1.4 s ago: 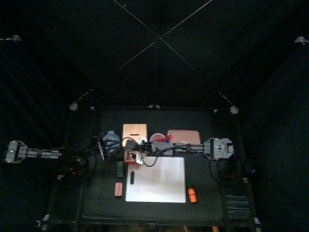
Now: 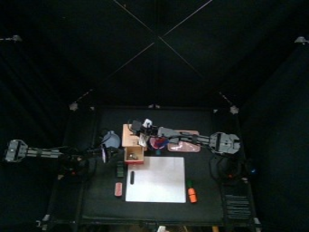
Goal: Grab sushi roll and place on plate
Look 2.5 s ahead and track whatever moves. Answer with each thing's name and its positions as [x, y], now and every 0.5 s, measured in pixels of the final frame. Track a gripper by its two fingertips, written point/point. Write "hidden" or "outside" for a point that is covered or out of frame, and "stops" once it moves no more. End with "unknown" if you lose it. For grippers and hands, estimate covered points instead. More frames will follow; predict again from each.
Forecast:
wooden drawer with red front: [134, 155] [134, 155] [134, 155] [134, 155] [134, 154] [134, 149]
robot's left gripper: [122, 152]/[123, 153] [123, 159]/[124, 160] [126, 163]/[127, 164] [127, 166]/[128, 166] [128, 161]/[129, 162] [128, 153]/[129, 154]
robot's right gripper: [132, 132]/[134, 128] [133, 121]/[135, 117] [136, 120]/[137, 117] stops

